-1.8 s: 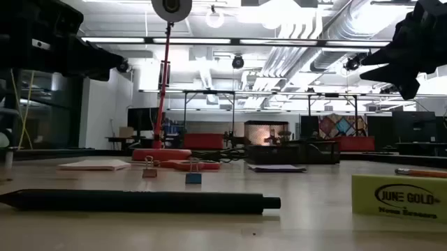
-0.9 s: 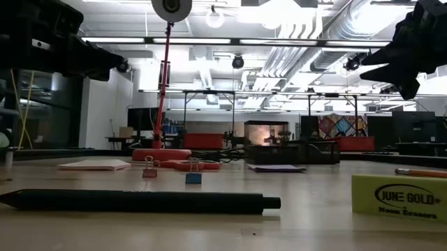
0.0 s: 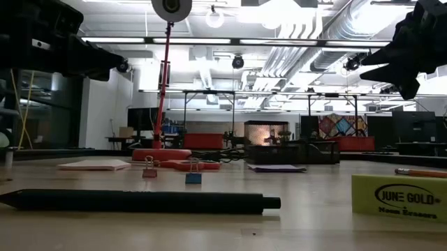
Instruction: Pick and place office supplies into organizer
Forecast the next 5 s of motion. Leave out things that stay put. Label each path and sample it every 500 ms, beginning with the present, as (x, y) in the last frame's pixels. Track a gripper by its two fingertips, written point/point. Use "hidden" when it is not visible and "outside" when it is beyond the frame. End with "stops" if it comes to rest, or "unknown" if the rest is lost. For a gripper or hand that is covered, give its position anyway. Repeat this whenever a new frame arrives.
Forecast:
robot's left gripper: (124, 62)/(124, 61) (124, 61)/(124, 61) (124, 51)/(124, 51) (129, 34)/(129, 34) (134, 49)/(134, 49) (135, 65)/(135, 65) (135, 66)/(135, 66) (134, 70)/(134, 70) (132, 78)/(132, 78) (131, 81)/(131, 81) (127, 79)/(127, 79)
robot's right gripper: (362, 65)/(361, 77) (362, 65)/(361, 77) (362, 65)/(360, 77) (354, 54)/(356, 69) (352, 64)/(356, 78) (350, 69)/(353, 80) (355, 64)/(356, 68) (360, 52)/(370, 80) (393, 69)/(390, 110) (373, 133)/(383, 159) (408, 184)/(414, 199)

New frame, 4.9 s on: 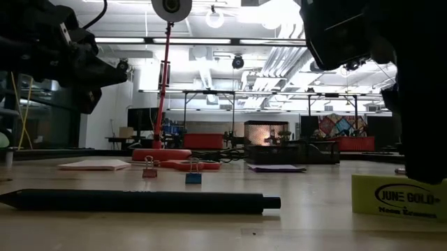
yellow eraser: (401, 198) (401, 198) (391, 194) (373, 189) (356, 183) (315, 160) (274, 138) (276, 128) (279, 127) (275, 129) (272, 131)
robot's left gripper: (128, 79)/(128, 79) (127, 81)/(127, 80) (127, 82)/(127, 82) (127, 83)/(127, 83) (126, 86)/(126, 86) (123, 87)/(123, 87) (122, 85)/(122, 85) (111, 80)/(111, 80) stops
robot's right gripper: (419, 186)/(422, 201) (383, 182)/(394, 194) (398, 202)/(407, 210) (413, 210)/(418, 213) (344, 190)/(347, 192) (277, 148)/(277, 148) (263, 135)/(264, 136) (277, 135)/(278, 135) (278, 125)/(278, 125) (270, 126)/(270, 126) (272, 133)/(272, 133)

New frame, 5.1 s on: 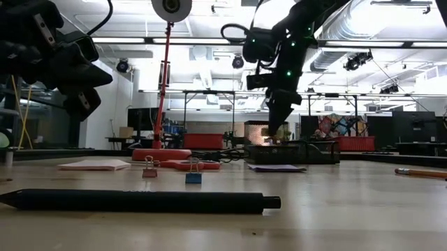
yellow eraser: (271, 132) (270, 134) (270, 138) (271, 143) hidden hidden hidden hidden hidden hidden hidden
robot's left gripper: (112, 82)/(112, 82) (112, 83)/(112, 82) (112, 82)/(112, 82) (112, 82)/(112, 82) (112, 82)/(112, 82) (112, 84)/(112, 84) (111, 82)/(111, 82) (120, 58)/(111, 45) (125, 58)/(116, 43) (124, 57)/(115, 42) (136, 67)/(125, 59)
robot's right gripper: (271, 135)/(271, 135) (269, 137)/(269, 136) (267, 137)/(267, 136) (269, 137)/(268, 136) (267, 123)/(268, 124) (263, 44)/(265, 48) (264, 20)/(266, 26) outside outside outside outside

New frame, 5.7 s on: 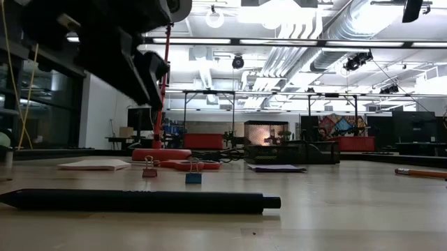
red binder clip: (149, 170) (149, 170) (149, 170) (149, 170) (156, 168) (165, 164) (174, 161) (234, 103) (268, 94) (278, 114) (277, 126)
robot's left gripper: (165, 114)/(154, 111) (163, 135)/(155, 133) (161, 149)/(150, 149) (159, 162)/(149, 163) (159, 172)/(149, 176) (162, 173)/(160, 174) (184, 159)/(184, 159) (263, 72)/(263, 72) (260, 98)/(260, 98) (281, 110)/(281, 110) (271, 130)/(271, 130)

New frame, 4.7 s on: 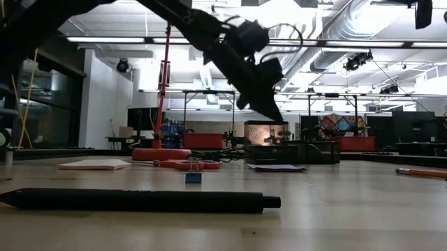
red binder clip: (280, 122) (275, 129) (270, 135) hidden hidden hidden hidden hidden hidden hidden hidden
robot's left gripper: (280, 118)/(280, 118) (271, 130)/(271, 130) (267, 129)/(270, 130) (275, 119)/(278, 117) (283, 65)/(286, 62) (214, 30)/(216, 25) outside outside outside stops
robot's right gripper: outside outside outside outside outside outside outside (276, 26)/(282, 43) (238, 77)/(244, 93) (216, 107)/(223, 121) (204, 126)/(211, 140)

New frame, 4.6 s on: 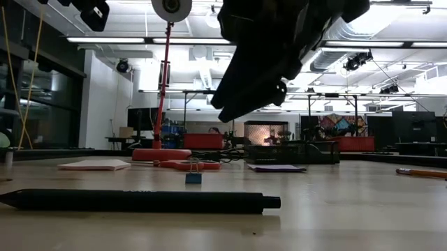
blue binder clip: (193, 175) (193, 175) (193, 175) (193, 175) (197, 167) (206, 147) (220, 130) (250, 124) (265, 126) (270, 135) (274, 142)
robot's left gripper: outside outside outside outside outside (118, 1)/outside (120, 4)/outside (123, 7)/(120, 1) stops
robot's right gripper: (214, 107)/(220, 120) (200, 128)/(207, 142) (165, 149)/(177, 159) (185, 170)/(194, 174) (200, 180)/(201, 181) (198, 178)/(198, 178) (227, 127)/(228, 127) (253, 116)/(253, 116) (274, 128)/(274, 128) (274, 140)/(274, 140) (272, 140)/(274, 140)

